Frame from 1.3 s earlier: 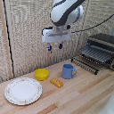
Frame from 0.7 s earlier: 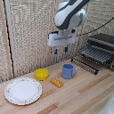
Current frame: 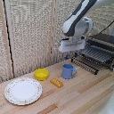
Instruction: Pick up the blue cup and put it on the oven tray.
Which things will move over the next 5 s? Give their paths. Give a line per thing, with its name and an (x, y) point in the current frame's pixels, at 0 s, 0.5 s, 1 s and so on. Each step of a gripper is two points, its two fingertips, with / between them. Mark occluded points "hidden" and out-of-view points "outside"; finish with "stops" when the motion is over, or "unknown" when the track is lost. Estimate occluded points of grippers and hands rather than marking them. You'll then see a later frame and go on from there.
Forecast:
blue cup: (69, 71) (69, 71) (69, 71) (69, 71) (67, 71) (67, 64) (66, 52) (73, 48) (81, 43) (88, 39) (93, 44)
gripper: (75, 56)/(67, 58) (78, 61)/(70, 62) (77, 66)/(69, 67) (75, 69)/(69, 70) (71, 70)/(71, 70) (72, 64)/(71, 64) (71, 53)/(71, 53) (75, 43)/(75, 43) (86, 38)/(85, 38) (93, 39)/(93, 39) (99, 44)/(98, 44)

